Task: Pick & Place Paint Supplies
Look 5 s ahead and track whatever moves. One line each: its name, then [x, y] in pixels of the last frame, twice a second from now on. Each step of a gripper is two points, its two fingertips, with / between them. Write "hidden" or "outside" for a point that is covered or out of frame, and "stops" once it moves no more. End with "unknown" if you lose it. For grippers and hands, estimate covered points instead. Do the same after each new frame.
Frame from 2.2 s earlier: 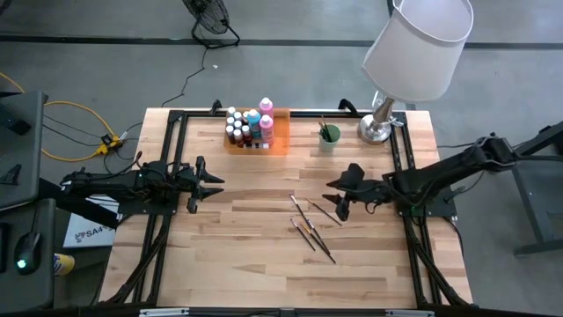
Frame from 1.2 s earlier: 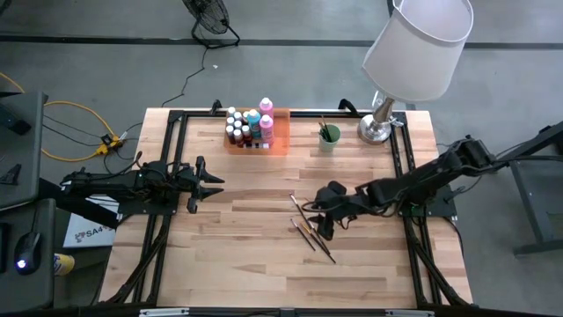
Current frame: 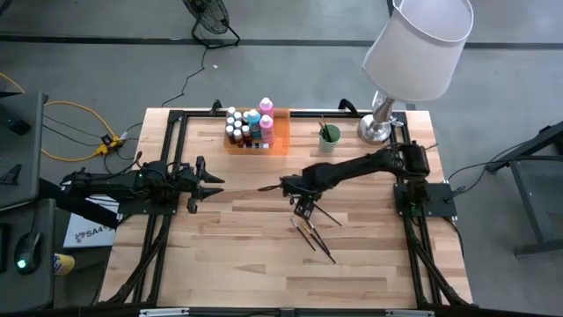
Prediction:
thin dark paintbrush: [324, 211] [324, 211] [324, 211] [325, 210] [327, 206] [326, 203] hidden hidden hidden hidden [347, 144]
robot's right gripper: [307, 202]/[311, 192] [305, 201]/[309, 192] [306, 201]/[307, 198] [308, 202]/[308, 202] [308, 204]/[308, 204] [309, 199]/[309, 199] [323, 184]/[323, 184] [341, 167]/[341, 167] [355, 155]/[355, 155] [363, 142]/[363, 142] [347, 130]/[347, 130]

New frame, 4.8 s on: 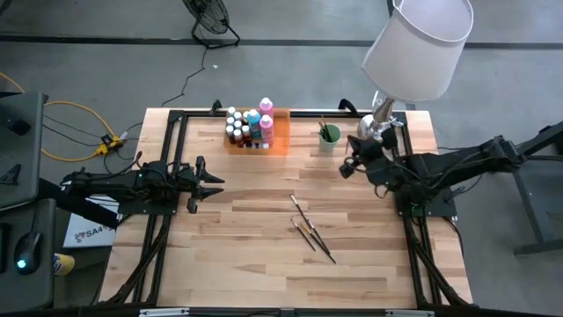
thin dark paintbrush: [350, 148] [342, 137] [335, 129] [330, 129] [327, 129] stops
robot's right gripper: [349, 137]/[349, 137] [337, 127]/[338, 127] [334, 115]/[334, 115] [326, 121]/[326, 120] [331, 131]/[338, 125] [327, 157]/[332, 150] [326, 182]/[330, 174] [317, 206]/[320, 199] [301, 208]/[305, 200] [289, 199]/[295, 192] [289, 195]/[295, 189]

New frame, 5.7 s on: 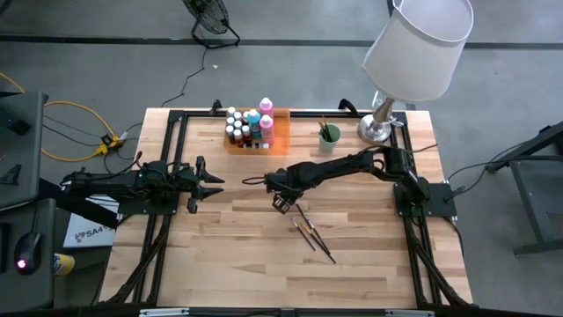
black paintbrush with silver ferrule: [301, 211] [306, 209] [311, 210] hidden hidden hidden hidden [331, 154] [334, 133] [331, 125] [331, 129]
short dark paintbrush: [318, 237] [327, 237] [341, 238] [338, 244] [339, 243] [341, 241] stops
robot's right gripper: [289, 197]/[292, 193] [292, 197]/[292, 197] [294, 195]/[294, 195] [321, 182]/[321, 181] [343, 179]/[343, 179] [347, 175]/[347, 175] [336, 168]/[336, 168] [326, 147]/[326, 147] [331, 118]/[331, 118] [327, 109]/[327, 109] [323, 113]/[327, 110]

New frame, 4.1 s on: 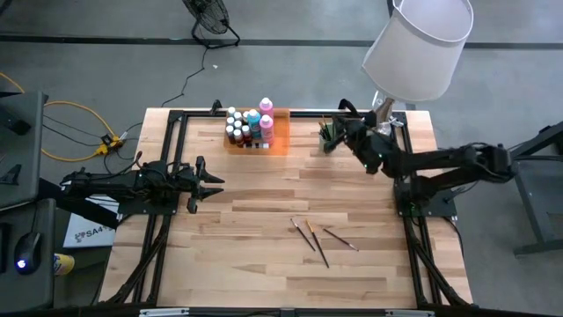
robot's right gripper: [331, 113]/[331, 113] [327, 110]/[327, 110] [320, 115]/[328, 110] [329, 130]/[339, 121] [339, 160]/[345, 149] [347, 205]/[349, 195] [362, 227]/[365, 218] [364, 248]/[366, 237] [357, 253]/[361, 241] [356, 252]/[360, 241] [357, 248]/[358, 243]

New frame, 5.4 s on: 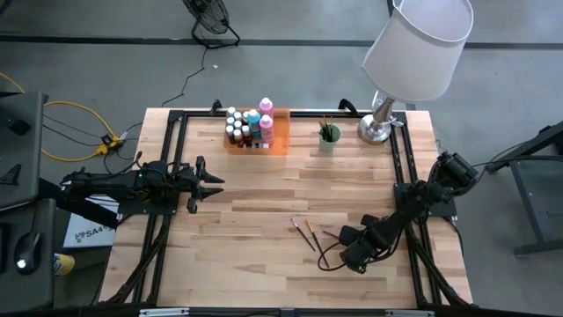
short dark paintbrush: [341, 240] [349, 229] [353, 200] [340, 169] [340, 143] [341, 129] [335, 128] [333, 130] stops
robot's right gripper: [359, 247]/[359, 247] [369, 239]/[370, 239] [375, 206]/[375, 205] [362, 168]/[362, 168] [364, 137]/[364, 137] [367, 115]/[367, 115] [360, 111]/[360, 111] [356, 122]/[354, 121] [356, 124]/[355, 115] [354, 182]/[360, 174] [342, 219]/[347, 211]

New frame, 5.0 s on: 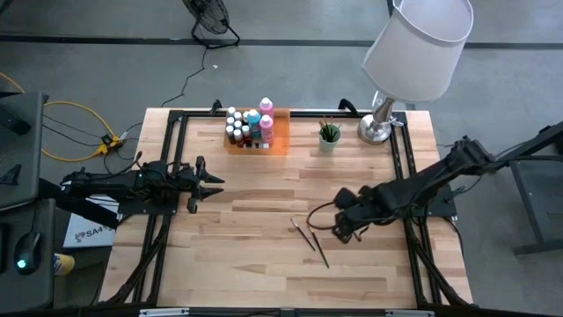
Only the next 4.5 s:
long paintbrush with gold ferrule: [318, 244] [318, 244] [318, 244] [318, 244] [318, 244] [318, 244] [320, 246] [322, 222] [328, 186] [335, 148]
robot's right gripper: [342, 219]/[347, 211] [317, 242]/[323, 235] [304, 227]/[311, 221] [305, 221]/[312, 214] [306, 220]/[312, 215] [308, 220]/[310, 218] [310, 222]/[310, 221] [311, 203]/[311, 203] [333, 138]/[334, 138] [339, 123]/[339, 122]

